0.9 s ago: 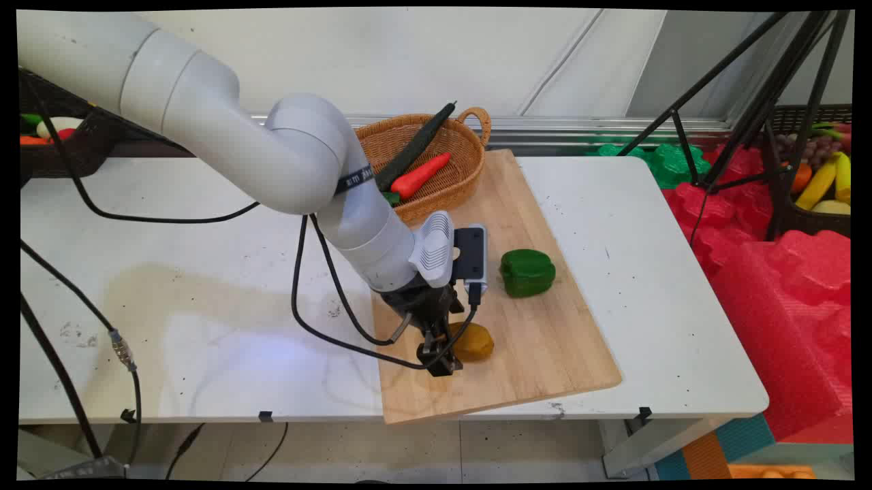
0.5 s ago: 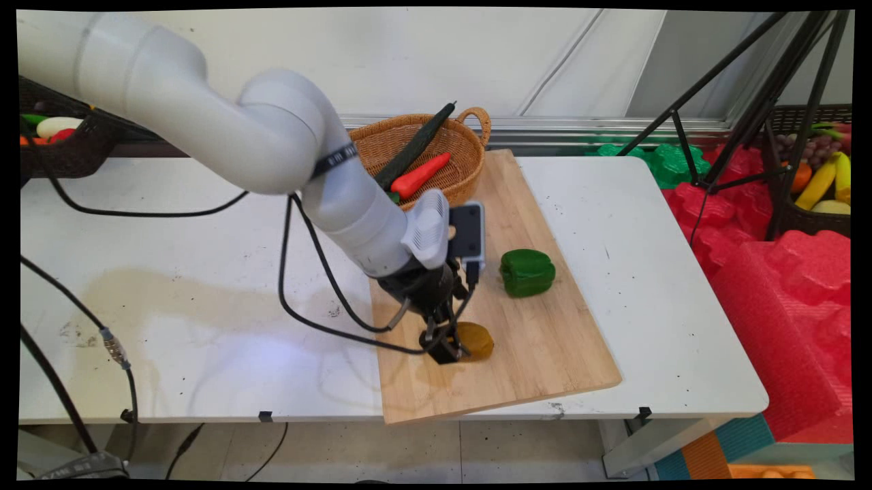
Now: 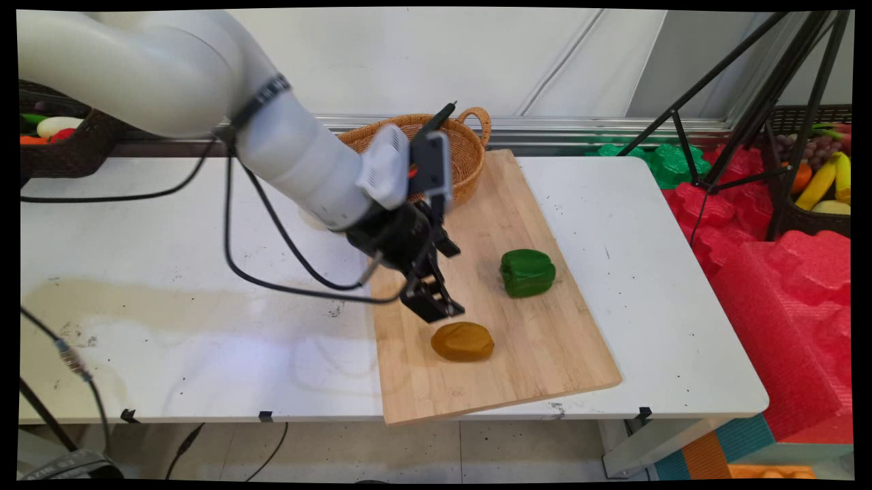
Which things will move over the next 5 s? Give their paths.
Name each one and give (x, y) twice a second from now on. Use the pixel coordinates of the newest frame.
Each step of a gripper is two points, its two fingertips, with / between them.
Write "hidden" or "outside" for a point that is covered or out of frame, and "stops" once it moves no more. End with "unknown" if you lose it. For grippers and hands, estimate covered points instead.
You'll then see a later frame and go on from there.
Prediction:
dark green cucumber: (405, 159) (405, 159) (405, 159) (405, 159) (405, 159) (405, 159) (405, 159) (405, 159) (405, 147) (405, 134) (407, 124)
black robot gripper: (456, 313)/(455, 252) (426, 276)/(419, 218) (403, 225)/(390, 173) (389, 163)/(369, 121) (381, 124)/(358, 90) (378, 138)/(353, 109) (386, 155)/(363, 129) (396, 172)/(374, 148) (398, 162)/(381, 142) (400, 150)/(387, 134) (404, 142)/(394, 128)

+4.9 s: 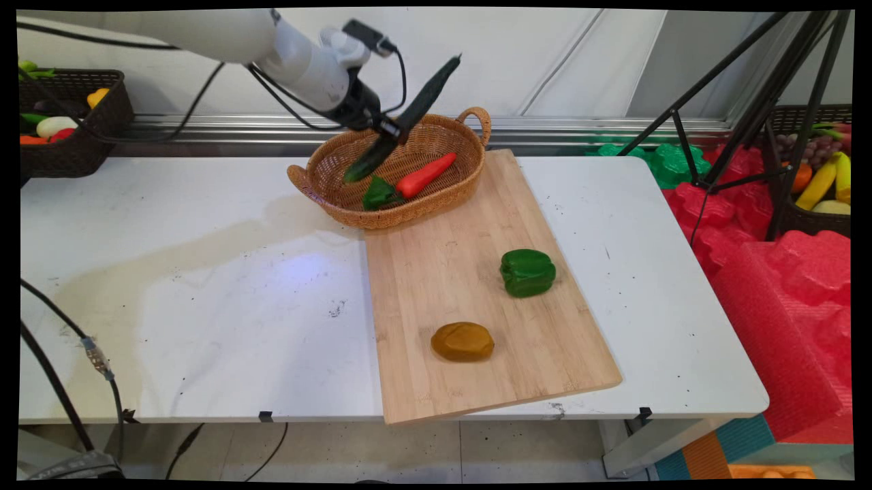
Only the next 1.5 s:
dark green cucumber: (405, 122) (419, 130) (433, 138) (442, 174)
black robot gripper: (402, 140)/(392, 127) (415, 150)/(405, 136) (428, 161)/(418, 145) (436, 195)/(427, 178)

